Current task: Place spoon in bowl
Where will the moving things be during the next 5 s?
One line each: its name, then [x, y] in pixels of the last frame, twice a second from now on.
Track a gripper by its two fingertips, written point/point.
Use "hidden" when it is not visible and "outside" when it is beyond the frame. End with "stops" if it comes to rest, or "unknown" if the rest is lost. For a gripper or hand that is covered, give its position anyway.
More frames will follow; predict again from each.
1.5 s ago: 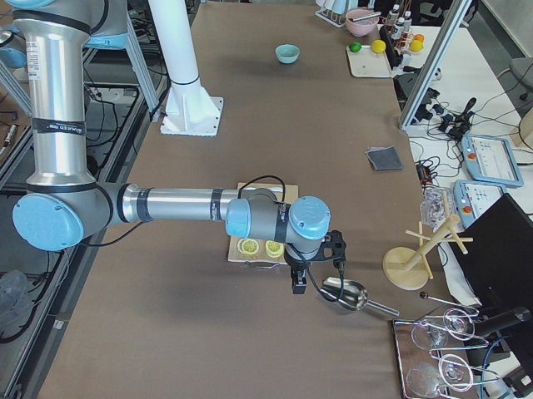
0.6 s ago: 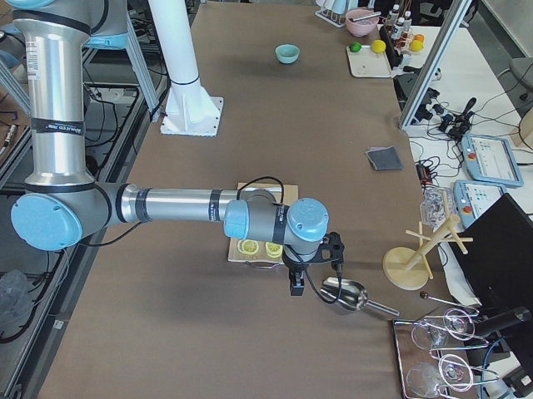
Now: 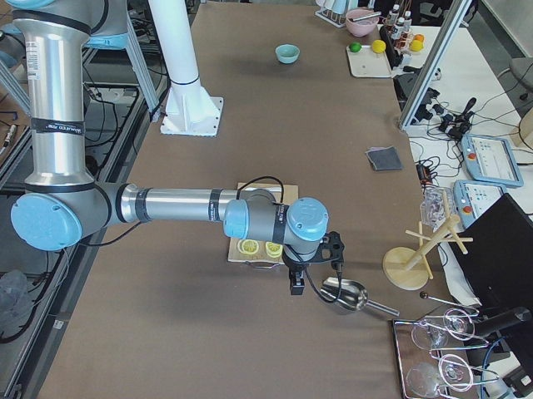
robot's left gripper: outside outside outside outside outside outside outside outside outside/[317, 1] [313, 17]/[312, 23] [302, 31]/[300, 37]
robot's right gripper: [291, 257]/[293, 287] [291, 257]/[293, 288] [291, 257]/[293, 288] [291, 258]/[293, 288] [291, 258]/[292, 288] [290, 257]/[292, 288] [294, 250]/[297, 280] [299, 242]/[303, 273] [312, 229]/[317, 259] stops

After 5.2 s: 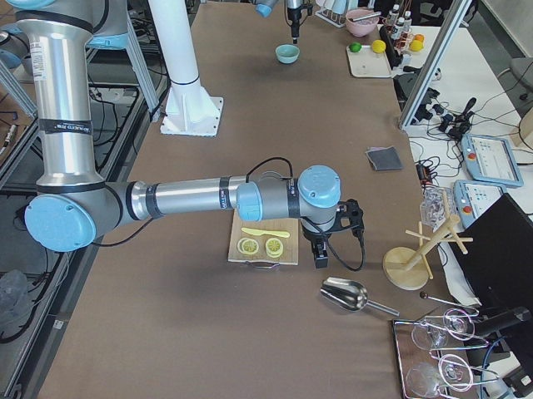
light green bowl: [287, 54] [287, 54] [287, 54] [290, 52] [295, 48] [299, 62] [303, 89] [307, 113] [307, 117] stops
robot's left gripper: [297, 37]/[295, 43] [294, 42]/[291, 48] [290, 46]/[288, 51] [288, 50]/[288, 50] [291, 45]/[291, 45] [314, 48]/[314, 48] [313, 80]/[313, 80] [305, 108]/[305, 108] [304, 110]/[304, 111] [307, 90]/[308, 97] [323, 57]/[323, 63]
robot's right gripper: [313, 232]/[318, 261] [313, 234]/[318, 264] [313, 236]/[318, 266] [313, 236]/[318, 266] [316, 233]/[320, 263] [317, 233]/[320, 263] [316, 233]/[318, 263] [314, 232]/[317, 262] [314, 233]/[316, 263] [318, 224]/[320, 253] [308, 183]/[307, 207]

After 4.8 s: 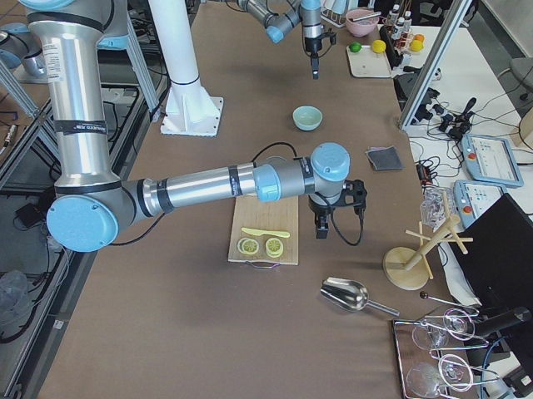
white spoon: [261, 191] [261, 191] [261, 191] [261, 191] [261, 191] [261, 191] [261, 191] [261, 191] [263, 184] [283, 157] [302, 132]
robot's left gripper: [320, 65]/[319, 71] [326, 52]/[325, 58] stops
robot's right gripper: [315, 193]/[315, 219] [289, 180]/[291, 201] [273, 177]/[276, 197] [270, 181]/[274, 198] [271, 181]/[274, 196] [273, 184]/[275, 196] [274, 186]/[275, 192] [274, 188]/[275, 191] [276, 182]/[276, 186] [291, 154]/[292, 158] [325, 121]/[325, 124]

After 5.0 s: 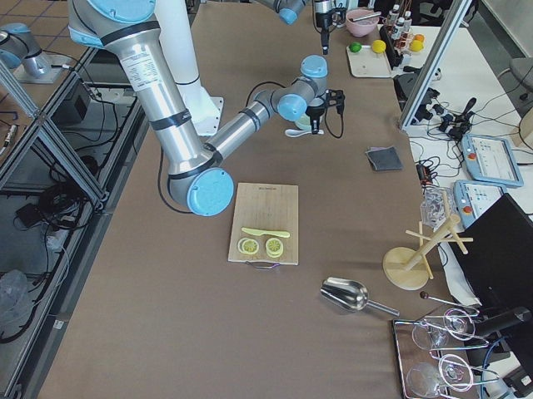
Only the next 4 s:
white spoon: [301, 132] [304, 125] [308, 117] [310, 115] [312, 118] stops
robot's left gripper: [326, 49]/[325, 55] [329, 39]/[327, 45] [330, 37]/[328, 43] [330, 36]/[329, 43] [331, 35]/[330, 41] [335, 28]/[333, 34] [336, 22]/[335, 30] [325, 12]/[324, 20] outside
robot's right gripper: [324, 122]/[324, 125] [331, 110]/[331, 113] [323, 108]/[323, 111] [320, 110]/[321, 113] [321, 100]/[322, 113] [335, 106]/[336, 124] [348, 133]/[348, 154] [335, 194]/[341, 216] [306, 238]/[313, 265]

